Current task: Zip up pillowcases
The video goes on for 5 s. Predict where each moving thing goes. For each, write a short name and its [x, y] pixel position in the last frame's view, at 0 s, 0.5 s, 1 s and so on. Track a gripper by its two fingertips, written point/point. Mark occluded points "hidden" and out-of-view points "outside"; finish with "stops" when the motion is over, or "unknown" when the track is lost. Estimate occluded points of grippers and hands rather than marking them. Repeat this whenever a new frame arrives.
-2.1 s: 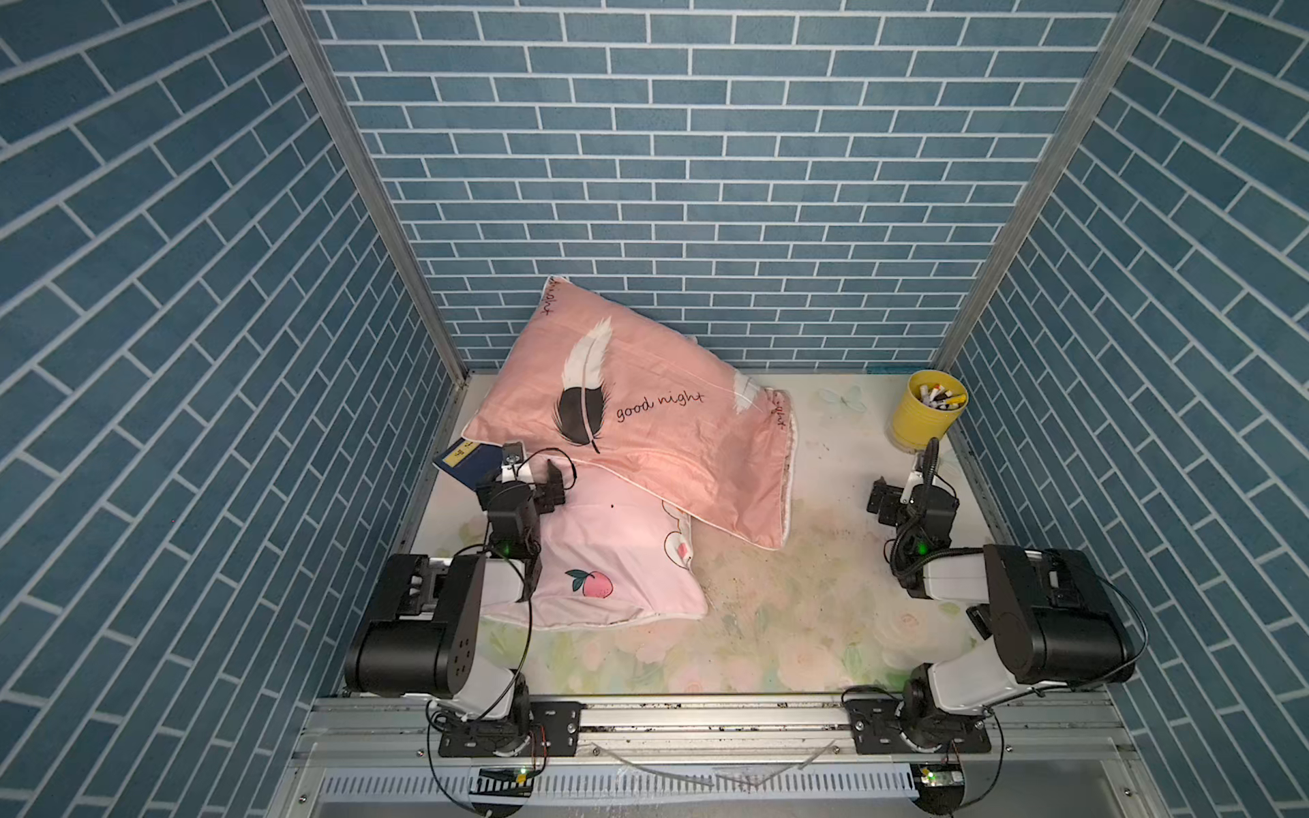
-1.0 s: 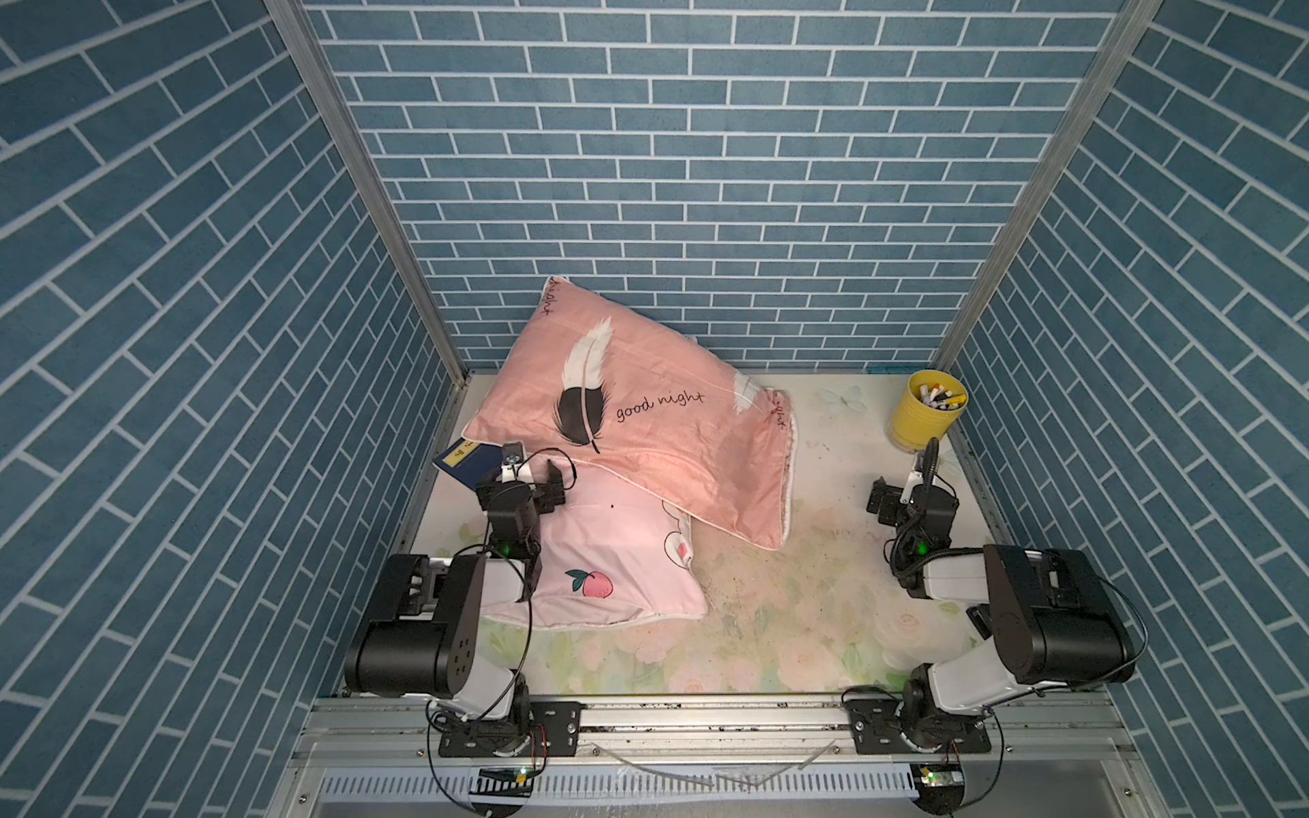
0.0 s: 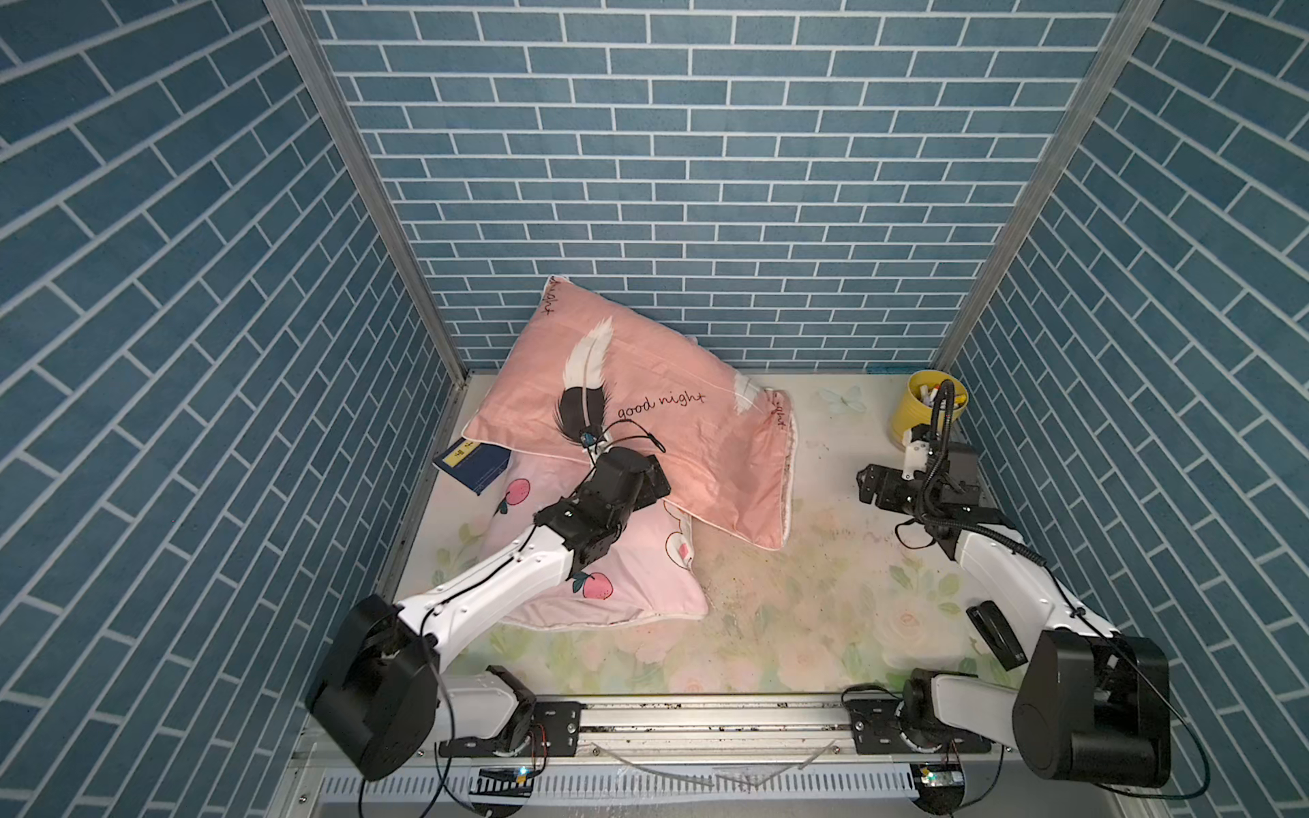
salmon feather-print pillow: [638, 413] [638, 413] [642, 416] [648, 430] [652, 434] [663, 420] [711, 438] [778, 482] [785, 487] [773, 474] [773, 476]
robot's left gripper: [610, 481]/[656, 463] [631, 466]/[670, 440] [654, 448]/[655, 447] [642, 474]/[643, 473] [647, 473]/[648, 473] [668, 432]/[669, 432] [740, 383]/[741, 384] [772, 442]/[773, 442] [724, 456]/[724, 456] [696, 428]/[727, 428] [778, 451]/[807, 456]
robot's right gripper: [859, 475]/[903, 485] [831, 446]/[861, 453] [820, 443]/[845, 448] [764, 402]/[788, 404] [713, 409]/[734, 408] [732, 397]/[733, 396] [803, 372]/[804, 372] [840, 489]/[841, 489] [822, 495]/[823, 496] [805, 479]/[829, 485] [850, 491]/[887, 502]

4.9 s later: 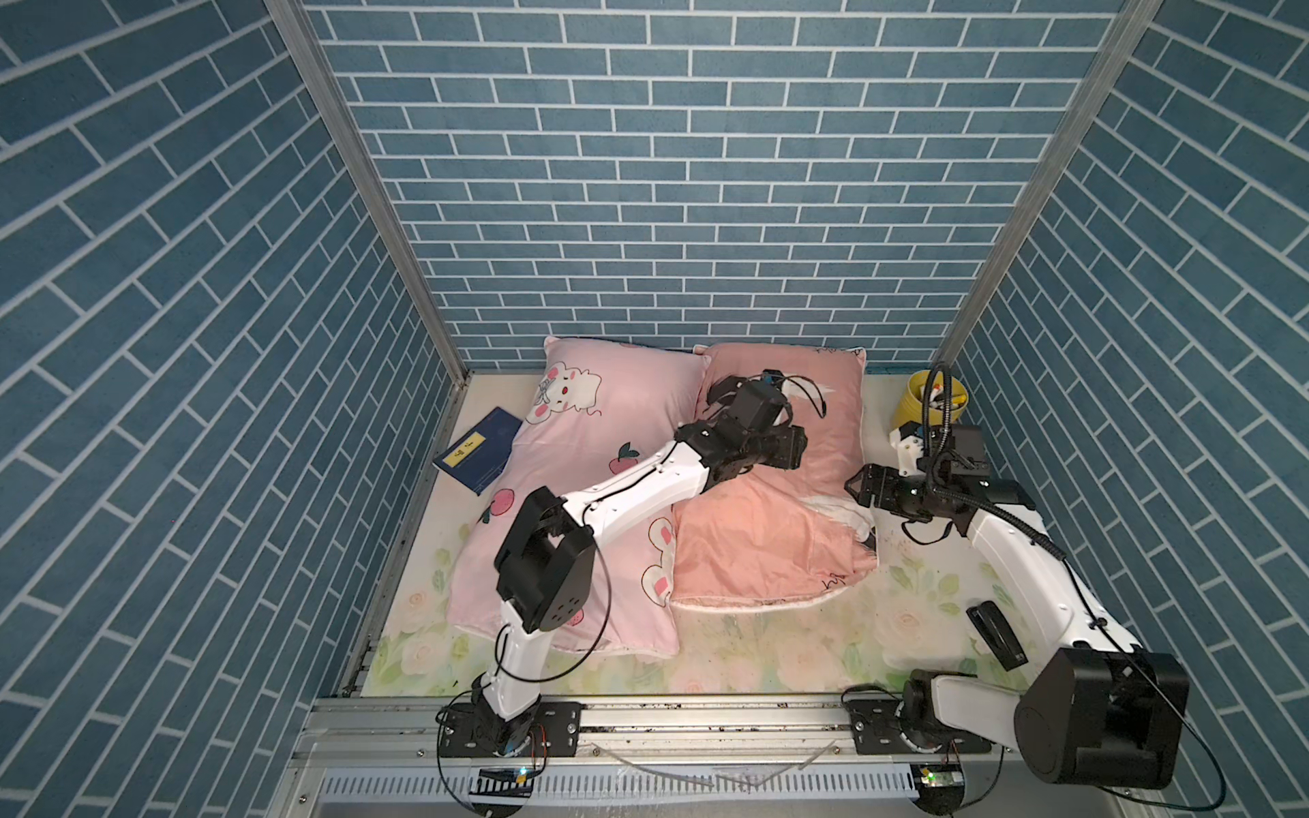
robot's left gripper: [772, 435]/[803, 440] [765, 453]/[790, 455] [756, 445]/[779, 446] [753, 439]/[775, 438] [751, 439]/[773, 437] [750, 439]/[771, 436] [716, 421]/[743, 419] [778, 522]/[806, 517] [814, 518]/[827, 516] [806, 505]/[806, 505] [789, 488]/[789, 488]
robot's right gripper: [847, 486]/[884, 496] [837, 512]/[869, 525] [825, 515]/[852, 531] [812, 544]/[836, 564] [817, 548]/[843, 569] [830, 563]/[836, 568] [835, 546]/[836, 546] [833, 537]/[833, 538] [831, 532]/[832, 532] [829, 524]/[848, 535] [847, 516]/[873, 529]

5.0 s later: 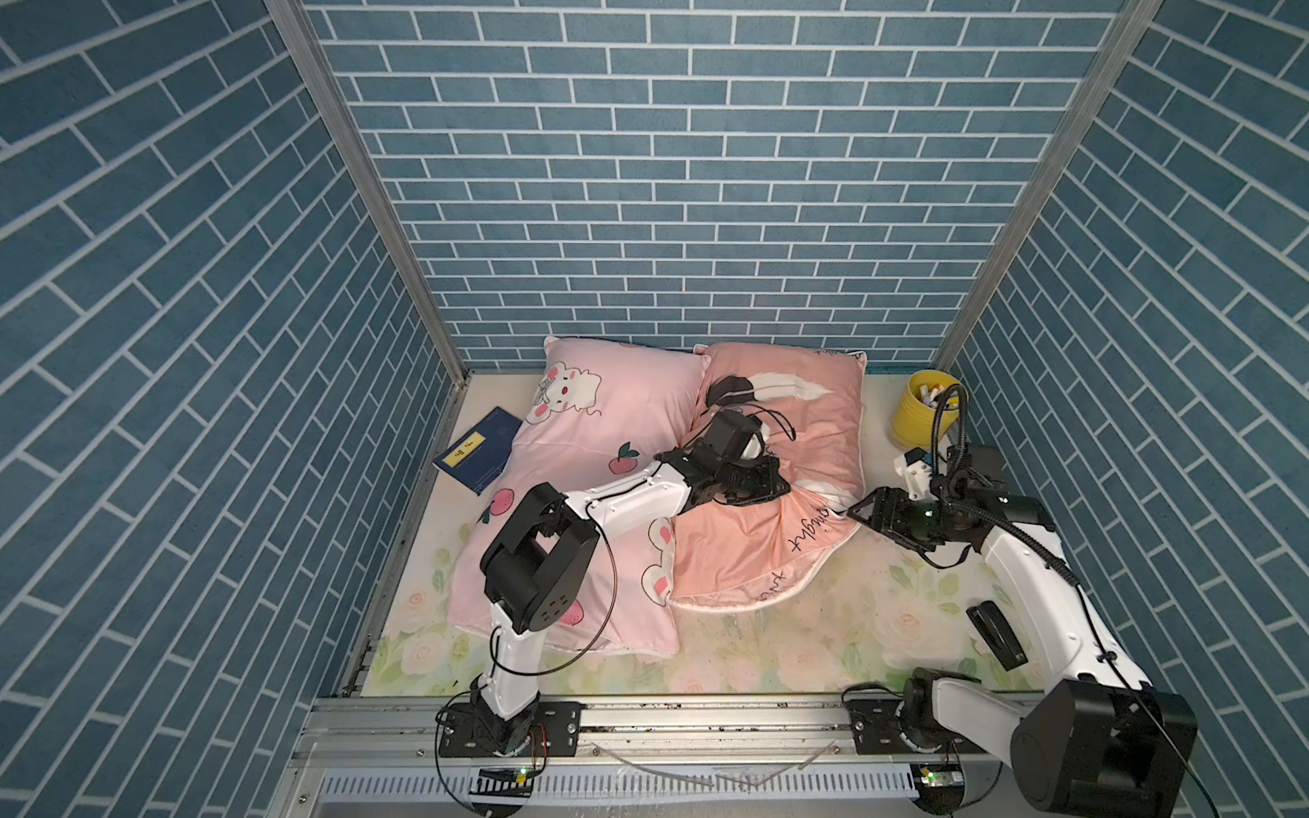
robot's left gripper: [788, 487]/[788, 487] [788, 487]/[788, 487] [786, 483]/[786, 483] [783, 485]/[786, 484] [756, 494]/[777, 489] [822, 543]/[837, 536] [818, 550]/[834, 540] [824, 547]/[839, 536] [822, 550]/[835, 540] stops
robot's right gripper: [848, 513]/[874, 526] [828, 516]/[843, 530] [826, 527]/[839, 541] [829, 530]/[830, 531] [832, 536]/[833, 536] [832, 531]/[832, 532] [831, 531]/[831, 532] [828, 530]/[828, 531] stops

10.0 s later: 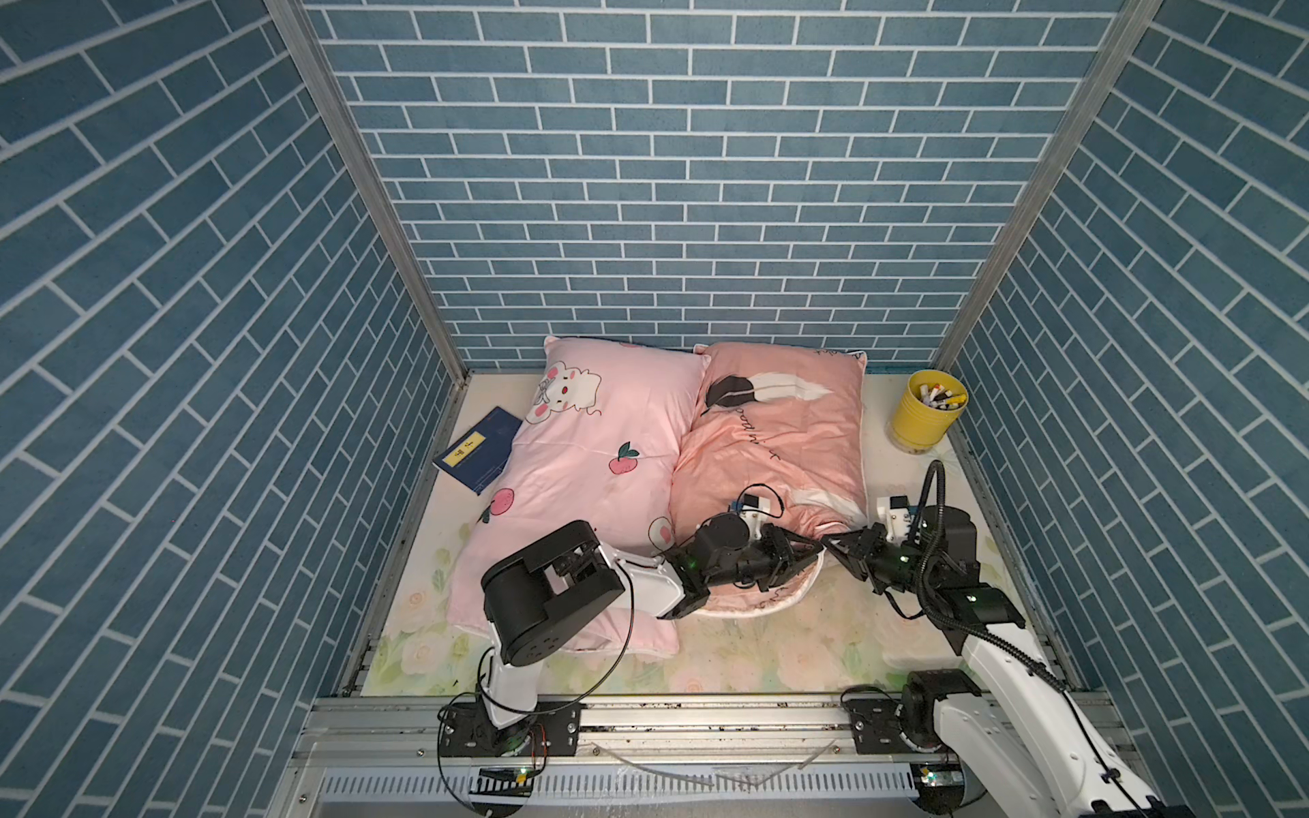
robot's left gripper: [817, 555]/[822, 548] [817, 554]/[818, 552] [819, 556]/[819, 556] [812, 569]/[812, 569] [792, 583]/[792, 583] [785, 577]/[785, 577] [807, 546]/[807, 546] [810, 500]/[810, 500] [801, 486]/[801, 486] [811, 497]/[811, 497] [811, 498]/[811, 498]
robot's right gripper: [823, 539]/[823, 540] [823, 539]/[824, 539] [832, 538]/[832, 539] [846, 536]/[846, 536] [854, 529]/[854, 530] [861, 522]/[862, 522] [857, 515]/[875, 534] [896, 484]/[926, 501] [813, 536]/[822, 543] [787, 512]/[795, 520] [795, 518]/[795, 518]

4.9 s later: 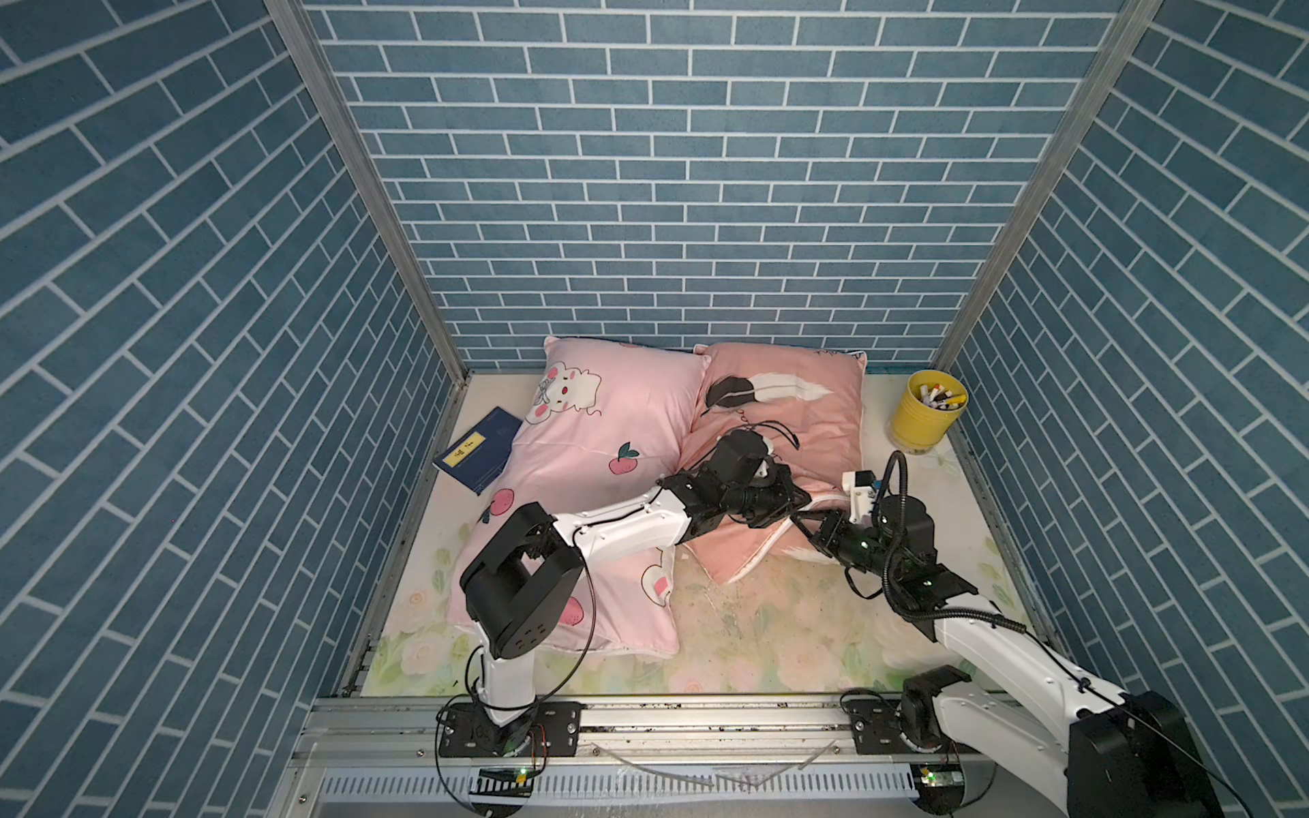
robot's left gripper: [810, 498]/[810, 498] [813, 498]/[813, 498] [809, 522]/[809, 522] [814, 540]/[814, 540] [815, 550]/[815, 550] [806, 558]/[806, 558] [771, 584]/[771, 584] [761, 585]/[761, 585] [791, 546]/[791, 546] [797, 534]/[797, 534] [799, 525]/[799, 525]
robot's right gripper: [792, 515]/[793, 516] [796, 535]/[797, 535] [826, 545]/[831, 550] [824, 544]/[832, 553] [829, 539]/[832, 543] [842, 543]/[843, 544] [846, 552]/[846, 552] [836, 543]/[848, 554] [823, 544]/[833, 553] [786, 543]/[794, 550] [779, 534]/[785, 539]

